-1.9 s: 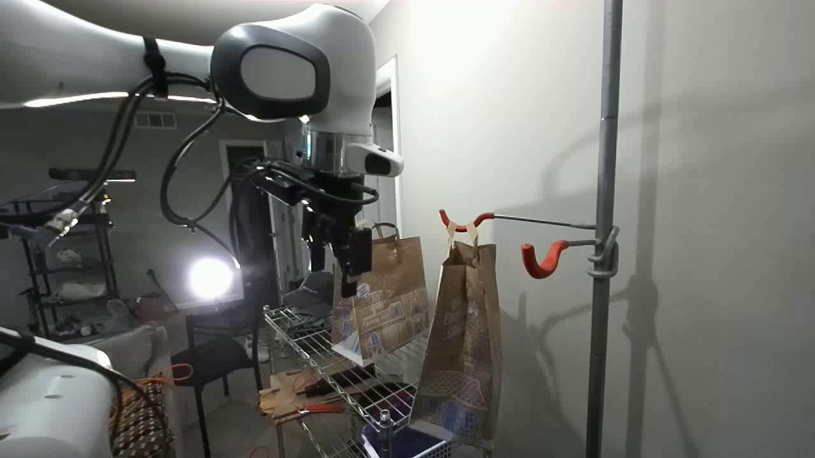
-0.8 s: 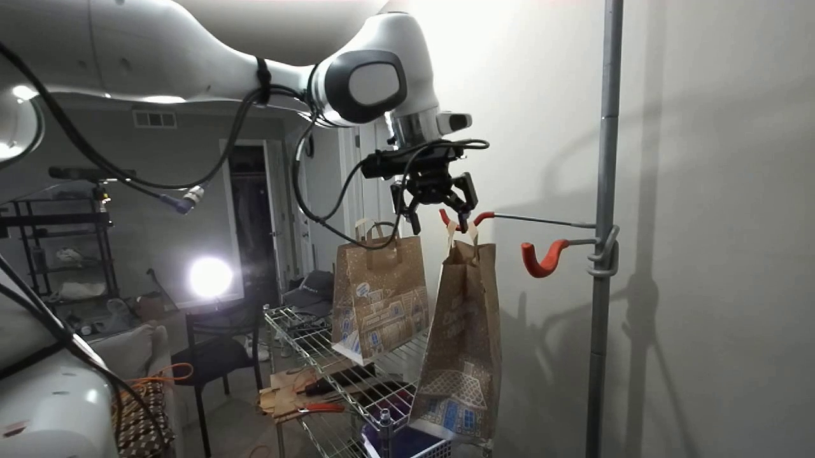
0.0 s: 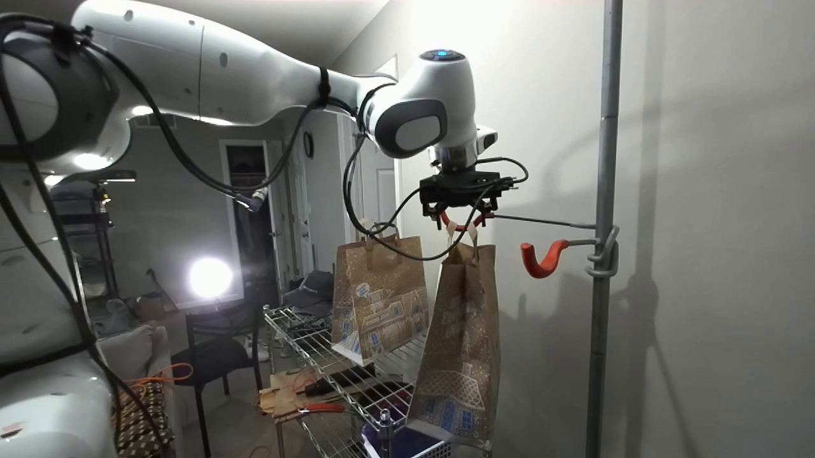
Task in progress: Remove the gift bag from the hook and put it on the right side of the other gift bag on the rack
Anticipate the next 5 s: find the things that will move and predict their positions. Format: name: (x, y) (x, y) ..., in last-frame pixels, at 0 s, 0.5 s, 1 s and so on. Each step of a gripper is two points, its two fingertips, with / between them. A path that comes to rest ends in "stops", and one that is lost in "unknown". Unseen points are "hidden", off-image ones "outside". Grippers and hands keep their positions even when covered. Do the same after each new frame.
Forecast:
brown paper gift bag: (457, 340) (458, 339) (460, 338) (461, 338) (463, 338) (464, 337) (463, 339) (461, 340) (455, 338) (465, 329) (464, 318)
gripper: (481, 226)/(441, 228) (472, 226)/(433, 227) (466, 230)/(428, 231) (476, 226)/(437, 232) (482, 232)/(442, 238) (469, 230)/(431, 230) (470, 230)/(432, 230) (478, 234)/(441, 233) (473, 239)/(450, 238) (463, 239)/(457, 239) (462, 230)/(460, 230)

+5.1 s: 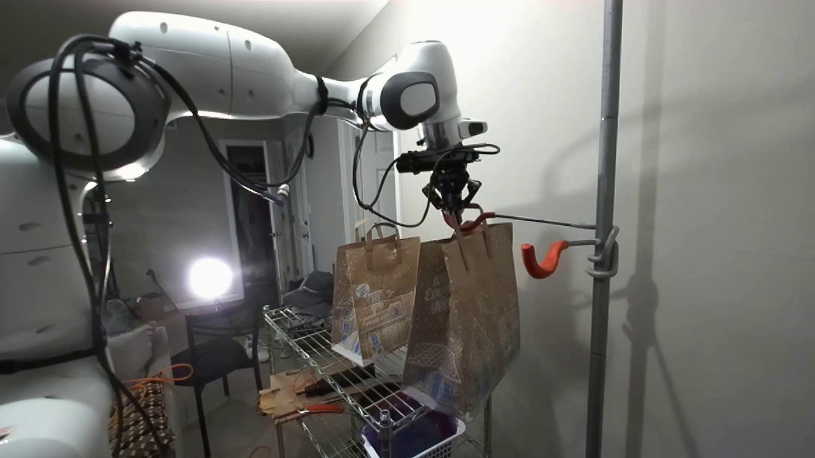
brown paper gift bag: (462, 316) (430, 299) (430, 296) (426, 300) (420, 312) (421, 307) (418, 306) (418, 311) (419, 309) (425, 307) (424, 313)
gripper: (459, 224)/(457, 224) (442, 210)/(440, 210) (434, 208)/(433, 208) (427, 210)/(426, 210) (418, 224)/(416, 224) (419, 223)/(417, 223) (417, 219)/(416, 219) (416, 226)/(415, 226) (419, 226)/(418, 226) (421, 228)/(420, 228) (421, 234)/(419, 234)

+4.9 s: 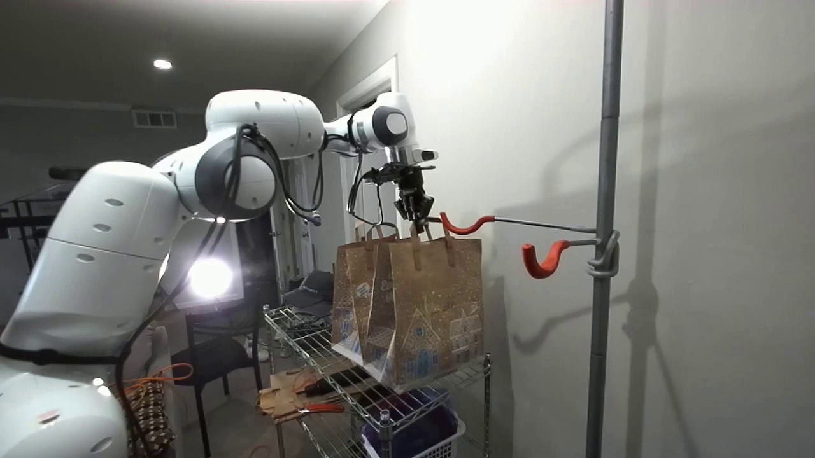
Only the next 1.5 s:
gripper: (421, 233)/(420, 233) (426, 232)/(415, 232) (430, 223)/(409, 223) (430, 213)/(406, 213)

